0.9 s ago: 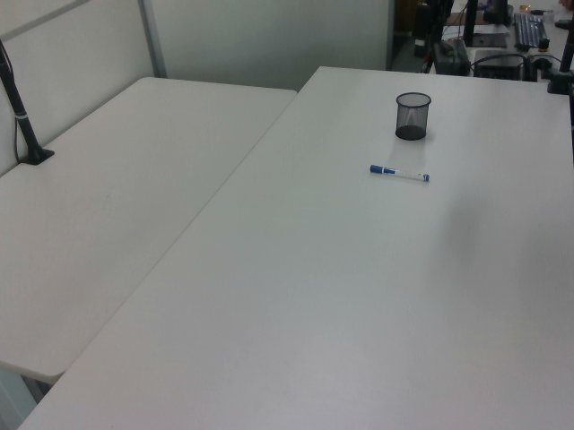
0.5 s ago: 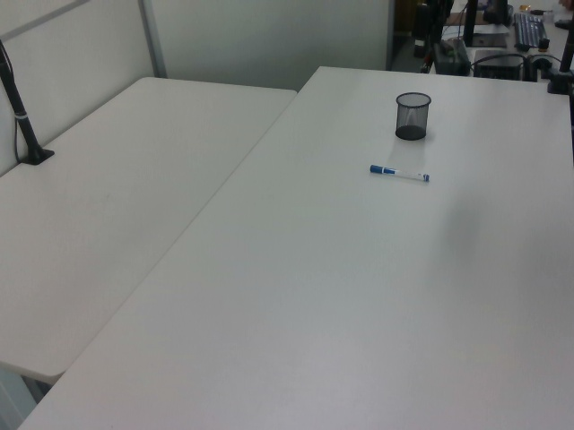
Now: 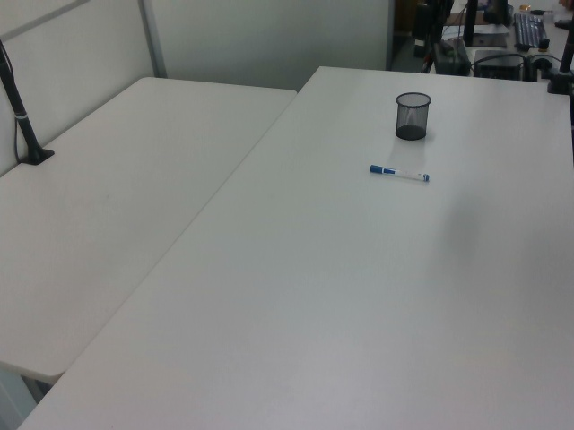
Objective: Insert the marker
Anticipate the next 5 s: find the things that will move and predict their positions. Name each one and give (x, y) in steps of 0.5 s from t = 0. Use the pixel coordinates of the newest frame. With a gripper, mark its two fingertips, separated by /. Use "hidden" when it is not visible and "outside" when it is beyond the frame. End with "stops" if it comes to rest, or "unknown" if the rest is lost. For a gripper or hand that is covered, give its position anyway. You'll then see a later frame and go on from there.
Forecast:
blue and white marker: (400, 173) (400, 173) (400, 173) (400, 173) (400, 173) (399, 173) (396, 170) (396, 105) (408, 67) (408, 72) (410, 96)
gripper: (435, 42)/(419, 56) (435, 42)/(420, 56) (438, 41)/(428, 56) (429, 69)/(422, 86) (407, 121)/(395, 139) (391, 156)/(378, 171) (381, 166)/(378, 169) (383, 92)/(379, 94) (397, 49)/(393, 51) (397, 56)/(393, 59) (401, 83)/(398, 86)

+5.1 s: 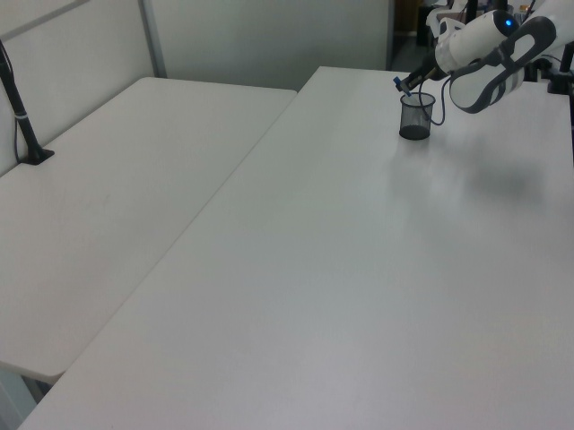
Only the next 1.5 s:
gripper: (402, 85)/(399, 88) (409, 68)/(395, 79) (407, 34)/(385, 46) (425, 34)/(402, 44)

